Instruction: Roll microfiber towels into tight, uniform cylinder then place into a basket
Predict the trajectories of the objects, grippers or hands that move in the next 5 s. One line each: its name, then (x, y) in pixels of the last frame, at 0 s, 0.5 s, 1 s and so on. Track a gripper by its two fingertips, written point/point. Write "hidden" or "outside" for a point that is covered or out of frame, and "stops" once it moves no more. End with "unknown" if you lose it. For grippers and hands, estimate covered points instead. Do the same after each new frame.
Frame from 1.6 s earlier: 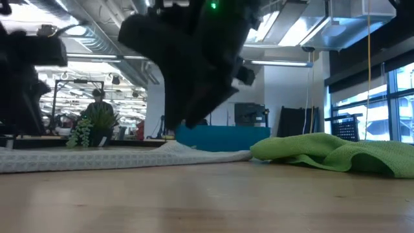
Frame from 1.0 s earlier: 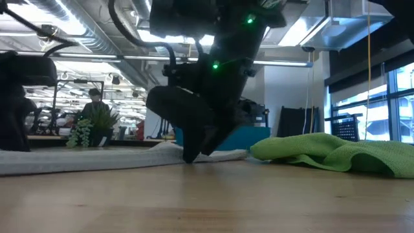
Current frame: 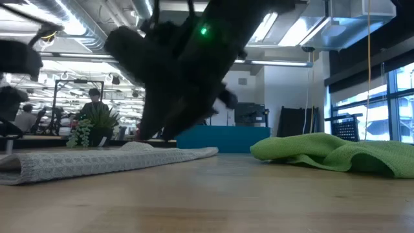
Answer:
white waffle towel: (103, 162) (95, 160) (87, 159) (87, 159) (83, 155) (80, 140) (87, 131) (109, 135) (126, 141) (132, 143) (132, 146)
robot's right gripper: (140, 136)/(161, 138) (149, 159)/(166, 157) (146, 124)/(156, 118) (141, 148)/(144, 137) (138, 169)/(141, 164) (114, 109)/(115, 109) (135, 109)/(135, 109) (162, 116)/(163, 116) (168, 114)/(169, 114) (171, 129)/(174, 128) (167, 134)/(179, 134)

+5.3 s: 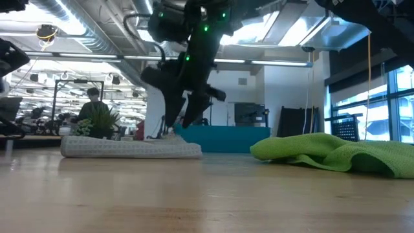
white waffle towel: (132, 148) (128, 148) (107, 149) (84, 159) stops
robot's left gripper: outside (24, 98)/(13, 94) (11, 102)/outside outside outside outside outside outside outside outside outside
robot's right gripper: (168, 125)/(183, 127) (168, 145)/(183, 144) (159, 169)/(179, 171) (118, 158)/(149, 165) outside outside outside/(78, 11) (77, 118)/(100, 111) (112, 181)/(129, 162) (116, 181)/(128, 169) (124, 178)/(125, 177)

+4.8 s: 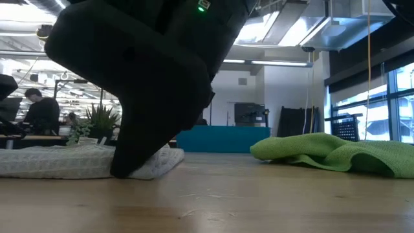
white waffle towel: (83, 162) (81, 160) (81, 159) (89, 157) (96, 154) (94, 143) (86, 143) (81, 147) (78, 150) (73, 150) (69, 149)
robot's left gripper: outside outside (4, 126)/(4, 126) (52, 129)/(52, 129) (55, 150)/(55, 150) (48, 157)/(48, 157) (25, 160)/(25, 160) (19, 160)/(19, 160) (19, 141)/(19, 141) outside outside
robot's right gripper: (123, 178)/(124, 176) (124, 179)/(125, 178) (125, 180)/(126, 179) (124, 180)/(125, 179) (123, 176)/(124, 175) (126, 116)/(127, 116) (135, 125)/(136, 125) (154, 153)/(154, 153) (155, 160)/(156, 160) (141, 142)/(142, 143) (112, 133)/(114, 134)

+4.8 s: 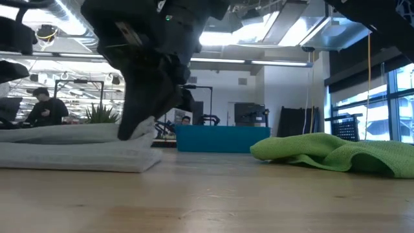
white waffle towel: (70, 149) (68, 150) (66, 151) (66, 150) (66, 150) (70, 146) (74, 141) (75, 140) (75, 140) (73, 145) (66, 150)
robot's left gripper: outside outside outside outside (15, 102)/outside (24, 151)/(13, 155) (22, 157)/(11, 161) (20, 158)/(8, 163) (19, 159)/(8, 163) (19, 159)/(8, 163) (5, 162)/outside
robot's right gripper: (125, 135)/(126, 136) (124, 152)/(125, 152) (122, 155)/(127, 157) (118, 155)/(123, 157) (118, 155)/(124, 157) (117, 154)/(122, 157) (121, 119)/(125, 122) (115, 107)/(119, 110) (118, 110)/(121, 112) (114, 112)/(125, 117) (86, 97)/(100, 102)

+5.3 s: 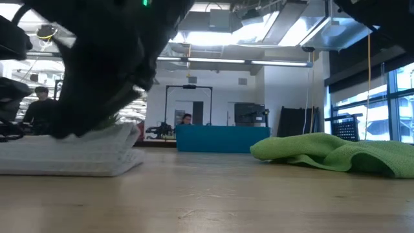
white waffle towel: (58, 153) (58, 156) (58, 156) (58, 156) (58, 155) (58, 155) (58, 155) (56, 149) (58, 139) (60, 130) (60, 130)
robot's right gripper: (56, 132)/(76, 130) (62, 161)/(81, 155) (63, 163)/(82, 156) (63, 163)/(82, 156) (62, 130)/(79, 124) (67, 174)/(83, 153) (82, 172)/(94, 162) (61, 165)/(63, 164) (53, 133)/(55, 136) (70, 101)/(72, 105) (82, 90)/(84, 93)

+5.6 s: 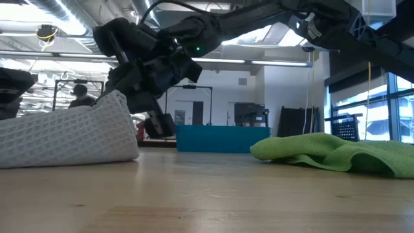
white waffle towel: (59, 134) (59, 140) (58, 144) stops
robot's right gripper: (97, 103)/(98, 106) (100, 118)/(101, 120) (99, 137)/(101, 139) (100, 141)/(102, 143) stops

